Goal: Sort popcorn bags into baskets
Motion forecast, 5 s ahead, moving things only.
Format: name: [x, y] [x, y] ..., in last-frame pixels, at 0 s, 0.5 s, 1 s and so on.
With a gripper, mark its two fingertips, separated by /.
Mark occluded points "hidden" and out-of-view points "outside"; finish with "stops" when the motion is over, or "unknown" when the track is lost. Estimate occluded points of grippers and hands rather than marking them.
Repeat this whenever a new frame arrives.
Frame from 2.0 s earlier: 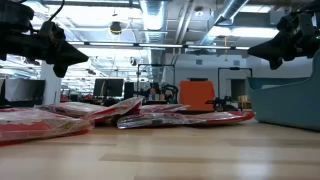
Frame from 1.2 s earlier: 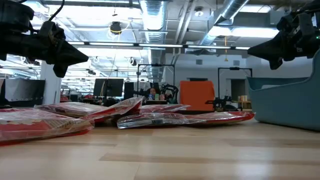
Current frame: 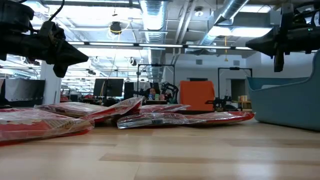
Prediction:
red popcorn bag: [158, 109] [158, 109] [158, 109] [158, 109] [158, 109] [156, 109] [153, 107] [155, 81] [240, 46] [295, 45] [307, 78]
red popcorn bag: [111, 111] [111, 111] [111, 111] [111, 111] [111, 111] [111, 111] [107, 111] [97, 104] [100, 114] stops
red popcorn bag: [75, 110] [75, 110] [75, 110] [75, 110] [75, 110] [75, 110] [73, 110] [68, 109] stops
robot's left gripper: [89, 58]/[89, 58] [89, 62]/[89, 62] [83, 67]/[83, 67] [84, 66]/[84, 66] [90, 55]/[91, 44] [89, 65]/[91, 49] [87, 69]/[91, 54] [87, 71]/[91, 56] [86, 72]/[90, 58] stops
robot's right gripper: [245, 42]/[245, 45] [254, 10]/[253, 14] outside [168, 33]/[178, 43] [160, 84]/[173, 94] [153, 101]/[168, 111] [155, 108]/[158, 111] [161, 76]/[162, 77] [247, 42]/[248, 42] [319, 37]/outside outside

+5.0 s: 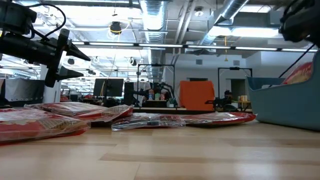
red popcorn bag: [307, 78] [302, 83] hidden hidden hidden hidden hidden hidden hidden hidden hidden
red popcorn bag: [216, 119] [216, 119] [216, 119] [216, 119] [216, 119] [216, 119] [226, 118] [219, 111] [197, 80] [217, 50] [262, 42]
red popcorn bag: [148, 121] [148, 121] [148, 121] [148, 121] [148, 121] [148, 121] [148, 121] [144, 121] [130, 122] stops
robot's left gripper: [85, 74]/[90, 60] [84, 74]/[90, 60] [84, 74]/[90, 60] [84, 74]/[90, 60] [84, 79]/[91, 66] [84, 81]/[91, 68] stops
robot's right gripper: outside [315, 82]/outside [290, 64]/[307, 69] [193, 14]/[196, 27] [193, 70]/[184, 74] [209, 112]/[195, 115] [212, 122]/[206, 122] [204, 109]/[204, 109] [193, 69]/[193, 69] [228, 37]/[228, 37] [272, 32]/[272, 32]

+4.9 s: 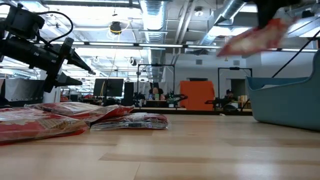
red popcorn bag: [256, 39] [287, 54] hidden hidden hidden hidden hidden hidden hidden hidden hidden
robot's right gripper: [263, 29]/[263, 29] [304, 35]/[304, 35] outside outside [315, 63]/outside outside outside outside [263, 85]/[266, 86] [246, 95]/[247, 95] [269, 93]/[269, 92]

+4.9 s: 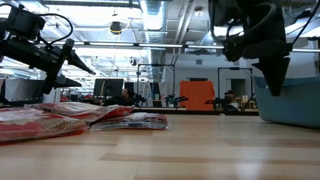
red popcorn bag: [130, 122] [130, 122] [130, 122] [124, 121] [139, 113] [196, 85] [267, 56] [309, 66] [319, 77] [318, 75] [318, 74]
red popcorn bag: [99, 114] [99, 114] [99, 114] [95, 114] [92, 116] [93, 118] stops
robot's left gripper: [83, 84]/[90, 71] [84, 83]/[91, 69] [85, 85]/[92, 71] [84, 90]/[91, 76] [84, 90]/[91, 77] stops
robot's right gripper: [277, 95]/[277, 95] [192, 58]/[196, 62] [154, 96]/[173, 110] [136, 111]/[153, 124] [151, 112]/[151, 113] [201, 68]/[201, 68] [267, 30]/[267, 30] outside outside outside outside

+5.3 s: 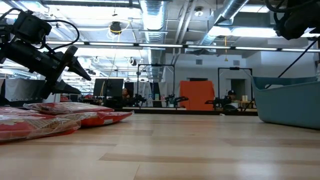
red popcorn bag: [68, 109] [68, 109] [68, 109] [68, 109] [68, 109] [68, 109] [68, 109] [68, 109] [68, 109] [70, 109] [86, 109]
robot's left gripper: [82, 91]/[91, 79] [82, 91]/[91, 79] [82, 91]/[91, 79] [82, 91]/[91, 79] [82, 91]/[91, 79] [82, 91]/[91, 79] [82, 91]/[91, 79] [85, 89]/[92, 75] [84, 94]/[91, 80] [69, 117]/[79, 105] [95, 115]/[106, 102]
robot's right gripper: outside outside outside outside outside outside [311, 50]/[319, 50] [173, 45]/[181, 54] [106, 77]/[114, 91] [109, 67]/[118, 81] [133, 68]/[143, 78]

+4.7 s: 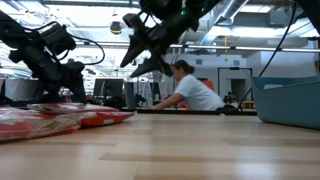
red popcorn bag: [95, 119] [103, 121] [111, 123] [114, 124] [114, 124] [114, 124] [128, 123] [145, 123] [147, 123] stops
red popcorn bag: [73, 109] [95, 110] [118, 111] [127, 111] [127, 111] [127, 111] [126, 109] [125, 106] [140, 93] [187, 66] [252, 35]
red popcorn bag: [31, 125] [23, 126] [14, 126] [11, 127] stops
robot's left gripper: [77, 114]/[88, 102] [115, 116]/[125, 104] [131, 95]/[136, 81] [96, 109]/[100, 93] [93, 125]/[99, 112] [99, 126]/[105, 113] [100, 129]/[106, 115] [101, 129]/[106, 115] [107, 108]/[108, 85] [113, 100]/[114, 77] [115, 101]/[116, 81]
robot's right gripper: [122, 64]/[131, 76] [136, 71]/[147, 80] [168, 88]/[177, 91] [174, 89]/[172, 89] [158, 82]/[155, 78] [157, 107]/[152, 96] [152, 120]/[149, 109] [144, 105]/[144, 104] [160, 92]/[160, 92] [200, 53]/[200, 53] [256, 7]/[256, 7]

